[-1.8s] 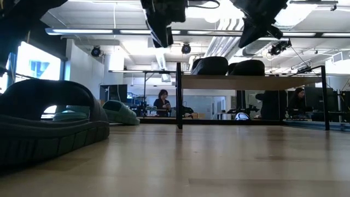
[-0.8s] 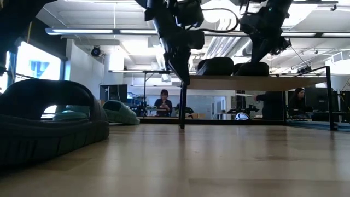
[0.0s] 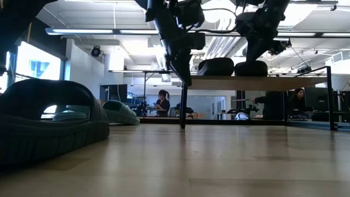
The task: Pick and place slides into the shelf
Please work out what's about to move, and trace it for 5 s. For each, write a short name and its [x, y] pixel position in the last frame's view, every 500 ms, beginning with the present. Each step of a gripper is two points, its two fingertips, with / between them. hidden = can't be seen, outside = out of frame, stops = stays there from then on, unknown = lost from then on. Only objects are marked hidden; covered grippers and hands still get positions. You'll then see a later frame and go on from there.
robot's left gripper: [190, 86]/[190, 86] [191, 86]/[191, 86] [191, 83]/[191, 83] [186, 67]/[186, 67] [136, 52]/[136, 52] [125, 63]/[125, 63] [117, 77]/[117, 77] [85, 48]/[85, 48] [51, 22]/[51, 22] [54, 65]/[39, 57] [56, 93]/[31, 92]
robot's right gripper: [249, 67]/[249, 67] [258, 64]/[258, 64] [255, 60]/[255, 60] [255, 53]/[255, 53] [244, 38]/[244, 38] [245, 33]/[245, 33] [236, 23]/[236, 23] [234, 20]/[234, 20] stops

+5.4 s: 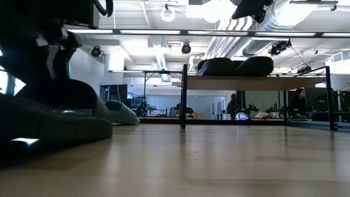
dark gray slide: [50, 114] [107, 60] [153, 24] [173, 16] [184, 16] [195, 20] [198, 25] [196, 26] [199, 27] [200, 27] [202, 25]
robot's left gripper: [72, 101]/[64, 106] [110, 62]/[110, 62] [152, 24]/[152, 25] [167, 16]/[167, 16] [178, 12]/[178, 12] [188, 21]/[188, 21] [190, 21]/[190, 21] [189, 25]/[189, 25] [192, 25]/[192, 25] [192, 26]/[192, 26] [189, 23]/[191, 24]
robot's right gripper: [234, 21]/[234, 21] [234, 18]/[234, 18] outside outside/[234, 6] [237, 16]/[237, 30] [226, 5]/[226, 20] [217, 14]/[218, 28] [218, 15]/[219, 30] [216, 13]/[217, 27] [207, 16]/[209, 29] [208, 24]/[208, 28]

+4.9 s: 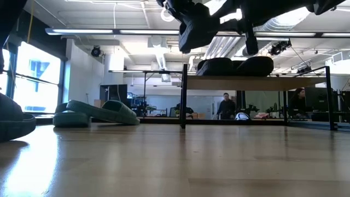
dark gray slide: [200, 28] [207, 16] [217, 32] [228, 50] [241, 67] [257, 82] [273, 97] [281, 107] [285, 110] [288, 110] [290, 110]
robot's left gripper: [190, 27]/[191, 28] [183, 0]/[188, 2] outside outside outside outside outside outside outside [158, 28]/[158, 25] [162, 28]/[163, 25]
robot's right gripper: [208, 25]/[208, 29] [217, 14]/[218, 18] [233, 6]/[234, 11] [301, 23]/[304, 28] [320, 51]/[324, 55] [300, 70]/[302, 74] [299, 93]/[301, 96] [301, 104]/[304, 106] [310, 111]/[313, 112] [311, 114]/[320, 117] [315, 119]/[324, 122]

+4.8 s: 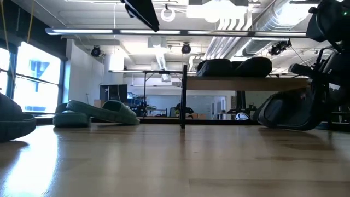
dark gray slide: [289, 110] [291, 111] [293, 112] [302, 116] [307, 119] [308, 119] [308, 119] [305, 119] [298, 119] [291, 118] [290, 118]
robot's left gripper: [159, 30]/[159, 27] [162, 28]/[162, 25] [162, 28]/[162, 25] [165, 24]/[165, 21] [167, 23]/[167, 19] [171, 20]/[171, 16] [161, 32]/[159, 30] [164, 32]/[163, 30] stops
robot's right gripper: [314, 118]/[323, 121] [315, 119]/[324, 122] [316, 120]/[325, 122] [312, 119]/[335, 126] [328, 122]/outside [317, 98]/[332, 104] [322, 128]/[323, 128] [328, 131]/[328, 131] [314, 125]/[314, 125] [314, 123]/[314, 123] [318, 123]/[318, 123]

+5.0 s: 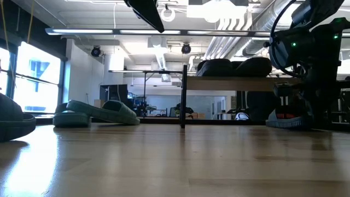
dark gray slide: [11, 120] [11, 120] [11, 120] [11, 120] [11, 120] [11, 120] [11, 120] [12, 120] [15, 119] [17, 118] [34, 114]
robot's left gripper: [164, 32]/[163, 30] [163, 33]/[162, 30] [121, 39]/[115, 33] [37, 50]/[26, 38] outside outside outside outside outside outside outside
robot's right gripper: [318, 123]/[318, 123] [324, 125]/[324, 125] [296, 114]/[296, 114] [256, 62]/[256, 62] [245, 68]/[245, 68] [242, 71]/[242, 71] [241, 73]/[241, 73] [244, 74]/[244, 75] [243, 73]/[243, 76] [244, 71]/[244, 73] [244, 70]/[244, 72]

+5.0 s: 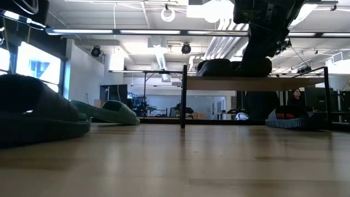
dark gray slide: [34, 114] [79, 36] [147, 19] [177, 19] [196, 13] [200, 10] [200, 13] [203, 11] [206, 10] [210, 10] [228, 12]
robot's left gripper: outside [95, 48]/[96, 48] [148, 24]/[148, 24] [175, 16]/[175, 16] [193, 12]/[193, 12] [196, 9]/[196, 9] [201, 13]/[201, 13] [203, 9]/[203, 9] [205, 5]/[205, 5] [199, 5]/[204, 4] outside
robot's right gripper: [244, 70]/[244, 72] [243, 56]/[245, 60] [239, 12]/[241, 18] outside/[263, 1] [242, 24]/[243, 31] outside/[209, 17] [198, 1]/[201, 21] [194, 2]/[197, 21] [195, 11]/[197, 20] [198, 16]/[198, 19] [225, 16]/[226, 20]

